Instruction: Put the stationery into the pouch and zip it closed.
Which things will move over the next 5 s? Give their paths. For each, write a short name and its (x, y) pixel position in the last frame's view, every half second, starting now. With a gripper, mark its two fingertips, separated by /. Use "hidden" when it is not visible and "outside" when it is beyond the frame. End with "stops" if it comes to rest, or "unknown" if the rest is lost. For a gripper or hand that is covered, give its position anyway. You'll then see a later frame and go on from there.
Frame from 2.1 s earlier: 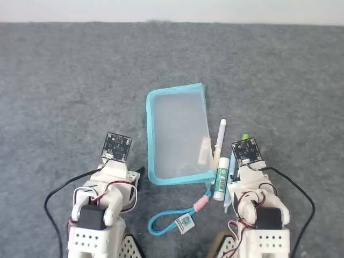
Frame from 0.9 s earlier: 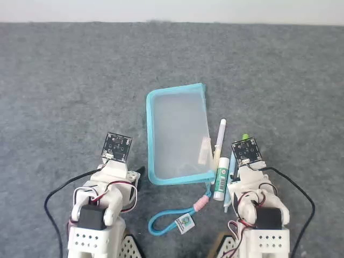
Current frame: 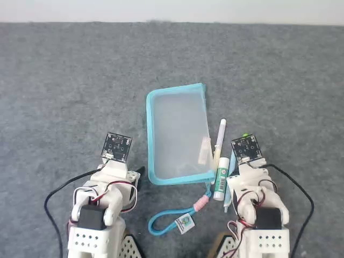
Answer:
translucent blue-edged zip pouch: (179, 134) (179, 134) (179, 134) (179, 134) (174, 128) (168, 118) stops
right gripper: (239, 171)/(244, 170) (233, 167)/(239, 164) (210, 163)/(215, 160) (203, 165)/(207, 162) (198, 158)/(203, 155) (200, 147)/(206, 144) (200, 142)/(205, 139) (200, 142)/(206, 139) (203, 143)/(208, 140) (208, 146)/(213, 144) (227, 160)/(233, 158)

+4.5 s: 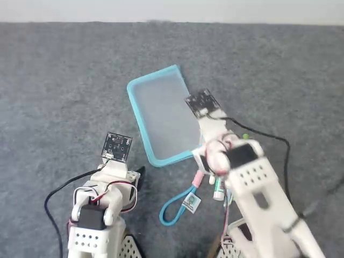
right gripper: (208, 146)/(213, 144) (227, 160)/(233, 158) (240, 169)/(246, 168) (243, 170)/(249, 168) (239, 169)/(245, 168) (217, 169)/(227, 166) (193, 172)/(207, 168) (187, 175)/(204, 172) (188, 172)/(206, 171) (195, 174)/(207, 173) (207, 167)/(213, 167)

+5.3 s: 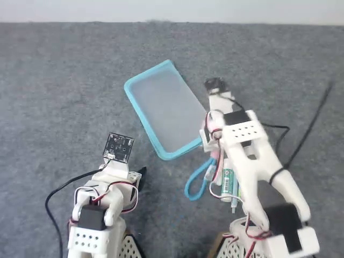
left gripper: (125, 164)/(146, 167) (125, 164)/(146, 167) (125, 164)/(147, 167) (125, 164)/(147, 167) (125, 164)/(147, 167) (125, 164)/(147, 167) (120, 159)/(143, 162) (110, 151)/(136, 154) (109, 149)/(134, 152) (108, 146)/(134, 149) (105, 142)/(134, 145)
right gripper: (214, 154)/(220, 154) (216, 145)/(222, 144) (218, 139)/(224, 137) (218, 139)/(224, 137) (216, 139)/(221, 137) (212, 139)/(217, 137) (210, 141)/(216, 139) (210, 143)/(216, 141) stops

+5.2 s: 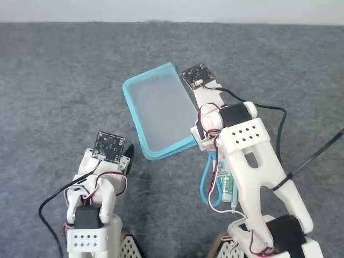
translucent blue-edged zip pouch: (163, 111) (163, 112) (162, 112) (162, 112) (163, 110) (165, 108) (164, 107) (165, 113) (156, 106) (152, 104) (156, 114)
left gripper: (103, 141)/(133, 144) (88, 123)/(114, 125) (89, 126)/(114, 128) (89, 129)/(115, 131) (89, 130)/(115, 132) (88, 129)/(116, 131) (95, 122)/(124, 125) (122, 121)/(151, 125) (149, 130)/(173, 140) (137, 129)/(160, 136) (103, 119)/(129, 120)
right gripper: (210, 145)/(216, 142) (210, 146)/(216, 144) (209, 147)/(215, 145) (208, 148)/(214, 145) (211, 144)/(216, 141) (216, 137)/(221, 134) (215, 130)/(220, 127) (207, 130)/(212, 126) (194, 129)/(199, 124) (186, 135)/(191, 131) (186, 150)/(190, 145)

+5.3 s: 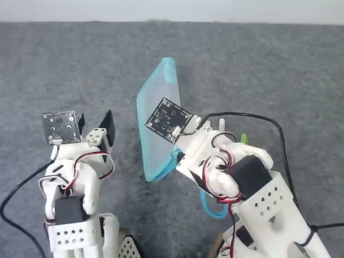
translucent blue-edged zip pouch: (159, 119) (158, 116) (153, 113) (139, 105) (136, 114) (132, 123) (135, 117) (136, 112) (136, 118) (136, 124) (135, 122)
left gripper: (83, 113)/(110, 110) (104, 119)/(131, 120) (123, 128)/(148, 131) (149, 139)/(173, 148) (125, 130)/(155, 135) (102, 120)/(137, 121) (109, 124)/(145, 128) (114, 126)/(152, 134) (116, 124)/(155, 135) (117, 121)/(158, 136) (125, 123)/(165, 141)
right gripper: (185, 158)/(190, 153) (186, 148)/(190, 143) (182, 135)/(186, 131) (183, 134)/(188, 129) (183, 146)/(188, 142) (183, 159)/(188, 155) (186, 138)/(191, 134) (187, 122)/(192, 118) (181, 128)/(185, 123) (174, 133)/(178, 128) (175, 129)/(179, 124)

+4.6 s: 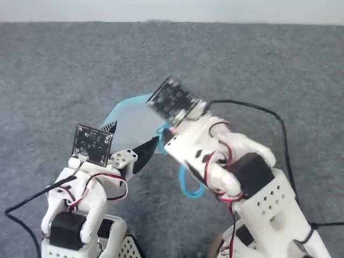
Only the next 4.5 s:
translucent blue-edged zip pouch: (135, 125) (135, 121) (131, 115) (125, 107) (118, 100) (118, 104) (119, 108) (119, 112) stops
left gripper: (117, 121)/(159, 136) (126, 124)/(167, 142) (128, 123)/(164, 139) (123, 119)/(153, 130) (119, 116)/(143, 122) (85, 115)/(110, 120) (51, 114)/(77, 118) (21, 113)/(48, 115) stops
right gripper: (173, 134)/(177, 130) (175, 127)/(180, 123) (176, 126)/(180, 121) (174, 128)/(179, 124) (173, 131)/(178, 126) (162, 142)/(167, 137) (151, 154)/(155, 149) (141, 165)/(145, 157) (131, 175)/(137, 161) (134, 169)/(141, 155)

